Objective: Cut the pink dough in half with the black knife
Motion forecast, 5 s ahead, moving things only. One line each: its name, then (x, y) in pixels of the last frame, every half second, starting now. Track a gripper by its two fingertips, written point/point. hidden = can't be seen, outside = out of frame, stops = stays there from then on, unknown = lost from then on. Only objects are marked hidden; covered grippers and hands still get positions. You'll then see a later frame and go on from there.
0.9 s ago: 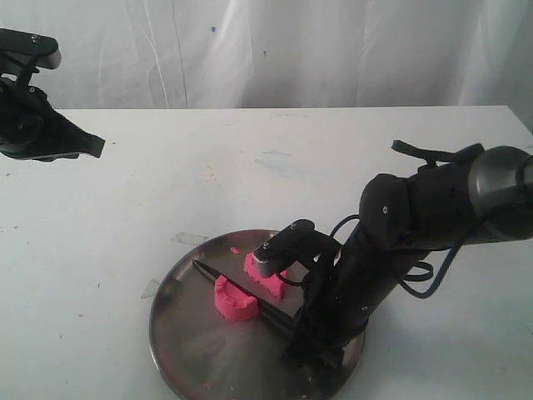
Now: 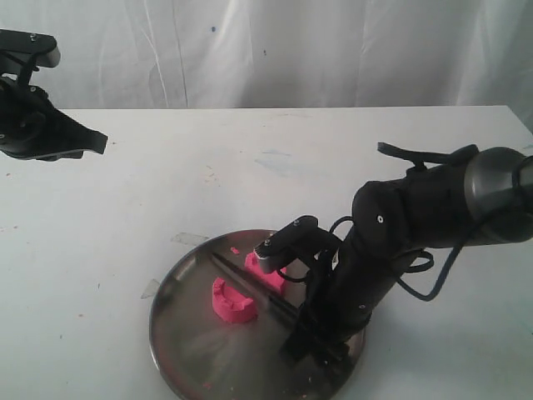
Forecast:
black knife: (281, 306) (295, 292) (297, 257) (319, 256) (327, 264) (320, 270) (317, 279) (316, 283) stops
pink dough half: (266, 273) (275, 264) (279, 260) stops
robot's left gripper: (80, 152)/(83, 152) (80, 152)/(83, 152) (80, 152)/(83, 152) (80, 158)/(83, 158) (82, 162)/(85, 162) (82, 164)/(85, 164) (82, 164)/(85, 164) (82, 164)/(85, 164) (56, 211)/(59, 212) outside outside
robot's right gripper: (311, 350)/(321, 339) (326, 333)/(337, 324) (323, 313)/(335, 304) (346, 286)/(360, 281) (336, 313)/(350, 309) (329, 320)/(342, 316) (324, 322)/(346, 314) (320, 284)/(346, 273) (454, 241)/(455, 241) (520, 110)/(520, 110) outside

